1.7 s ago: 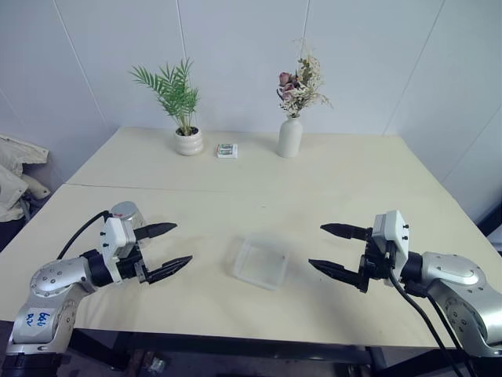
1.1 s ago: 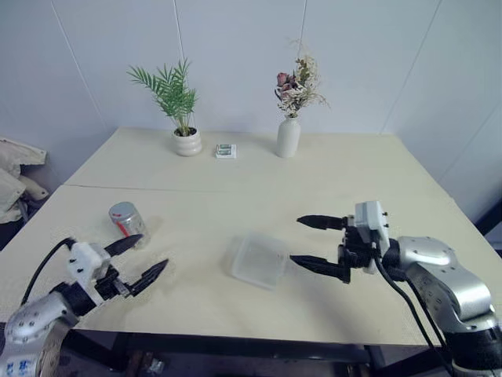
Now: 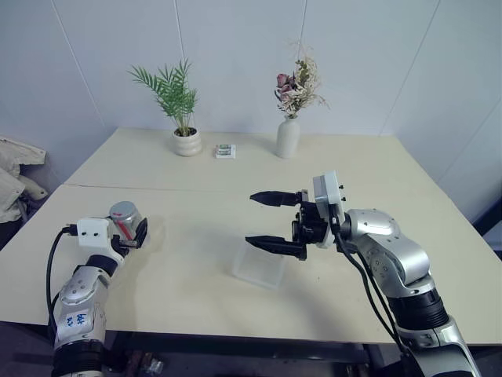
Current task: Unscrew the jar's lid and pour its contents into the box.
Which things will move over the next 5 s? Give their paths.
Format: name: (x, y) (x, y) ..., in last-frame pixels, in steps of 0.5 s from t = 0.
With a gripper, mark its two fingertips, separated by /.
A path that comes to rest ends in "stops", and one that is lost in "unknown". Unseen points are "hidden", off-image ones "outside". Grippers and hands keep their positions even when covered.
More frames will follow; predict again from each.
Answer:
silver jar with red marking: (129, 225) (164, 228) (199, 230) (223, 231) (229, 231) (233, 235) (238, 245) (242, 248) (241, 243) (238, 239) (236, 238)
round grey lid with red mark: (122, 210) (159, 212) (195, 213) (221, 213) (227, 213) (232, 216) (239, 224) (243, 226) (241, 221) (238, 217) (235, 216)
left gripper: (108, 218)/(147, 218) (148, 218)/(178, 224) (188, 219)/(209, 231) (215, 218)/(231, 235) (221, 217)/(236, 235) (227, 221)/(242, 239) (236, 228)/(247, 249) (242, 230)/(251, 253) (240, 226)/(250, 248) (238, 223)/(248, 244) (236, 223)/(247, 242)
right gripper: (249, 198)/(245, 239) (240, 197)/(229, 233) (231, 196)/(214, 227) (225, 195)/(204, 224) (224, 197)/(204, 222) (223, 203)/(213, 223) (223, 212)/(223, 236) (221, 211)/(226, 242) (218, 200)/(219, 236) (226, 197)/(222, 231) (253, 192)/(246, 221)

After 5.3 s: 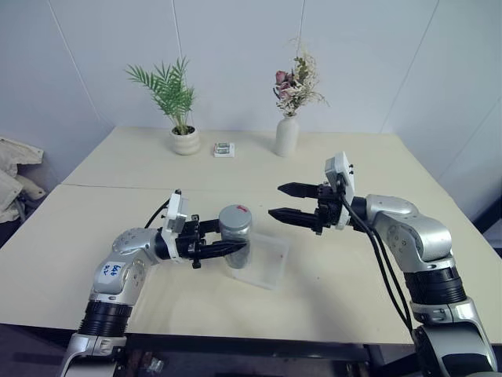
round grey lid with red mark: (235, 218) (236, 217) (237, 218) (238, 217) (236, 217) (235, 218) (236, 219) (236, 218) (236, 217) (270, 222) (314, 231)
left gripper: (236, 223)/(247, 243) (236, 223)/(247, 243) (237, 224)/(248, 243) (238, 224)/(249, 243) (237, 224)/(247, 244) (236, 225)/(246, 245) (237, 226)/(247, 246) (237, 225)/(247, 245) (237, 225)/(248, 244) (235, 221)/(246, 239) (232, 216)/(243, 233)
right gripper: (278, 188)/(267, 211) (235, 199)/(227, 231) (223, 199)/(213, 231) (235, 198)/(225, 229) (258, 195)/(248, 223) (264, 198)/(258, 226) (231, 200)/(226, 232) (224, 202)/(216, 233) (222, 205)/(215, 229) (263, 211)/(250, 229) (314, 219)/(296, 232)

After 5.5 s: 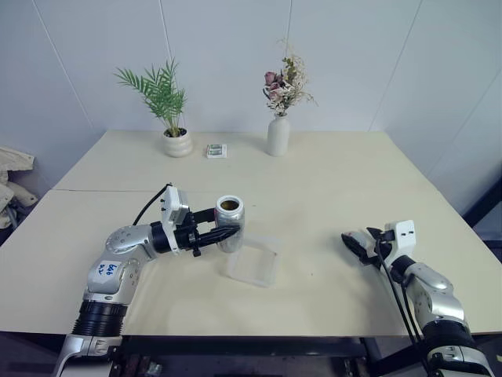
silver jar with red marking: (230, 225) (227, 216) (224, 204) (236, 205) (255, 207) (268, 205) (214, 201) (160, 197) (118, 203) (116, 212) (116, 214)
small thin brown piece: hidden hidden hidden hidden hidden (259, 264) (256, 268) (253, 273) stops
small oval brown piece: hidden hidden hidden hidden hidden (268, 242) (269, 246) (269, 250) stops
left gripper: (230, 211)/(240, 227) (227, 203)/(238, 219) (224, 193)/(235, 208) (239, 198)/(248, 210) (261, 204)/(268, 213) (275, 207)/(282, 212) (212, 198)/(226, 202) (149, 190)/(171, 193) (99, 193)/(129, 194) (92, 200)/(132, 200) (107, 211)/(143, 222)
right gripper: (366, 228)/(341, 234) (354, 220)/(338, 241) (339, 210)/(334, 251) (350, 203)/(340, 240) (352, 198)/(336, 230) (350, 194)/(331, 222) (330, 188)/(314, 218) (310, 181)/(297, 213) (294, 179)/(283, 213) (292, 178)/(282, 211) (297, 185)/(289, 219)

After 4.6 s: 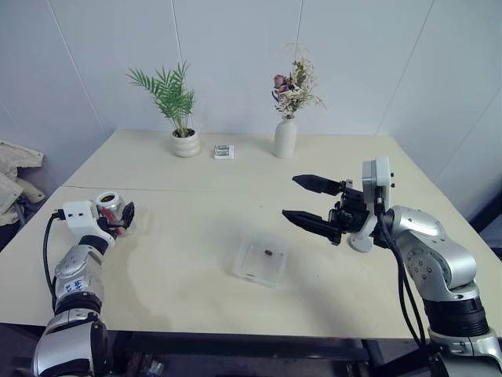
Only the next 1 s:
left gripper: (91, 202)/(133, 201) (114, 213)/(146, 228) (145, 223)/(164, 256)
right gripper: (292, 178)/(282, 211) (299, 187)/(291, 222) (307, 197)/(303, 235)

